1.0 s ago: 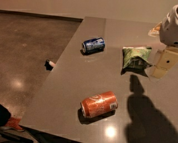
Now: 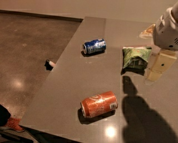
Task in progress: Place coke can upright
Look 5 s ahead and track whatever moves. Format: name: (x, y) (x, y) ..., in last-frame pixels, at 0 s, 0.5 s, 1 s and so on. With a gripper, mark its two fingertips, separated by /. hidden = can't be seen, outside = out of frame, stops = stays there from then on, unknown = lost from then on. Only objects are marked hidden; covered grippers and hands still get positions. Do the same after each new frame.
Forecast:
red coke can: (99, 104) (99, 104) (99, 104) (99, 104) (99, 104) (99, 104) (99, 104) (100, 101) (105, 94) (110, 83) (114, 78)
robot gripper: (149, 83)/(140, 36) (136, 92)/(123, 44) (123, 105)/(106, 54) (117, 115)/(97, 66) (115, 123)/(91, 76) (113, 127)/(88, 81) (107, 122)/(90, 87) (102, 112)/(96, 90) (106, 104)/(98, 82) (110, 93)/(104, 73) (111, 87)/(110, 69)

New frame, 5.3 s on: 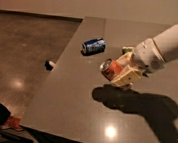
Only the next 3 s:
red coke can: (117, 74) (119, 75) (122, 74) (123, 72) (123, 71) (124, 72) (125, 72)
robot gripper: (113, 83)/(114, 66) (114, 83)/(117, 68) (116, 80)/(120, 68) (116, 78)/(120, 66) (116, 77)/(120, 66) (116, 77)/(122, 66) (116, 77)/(123, 66)

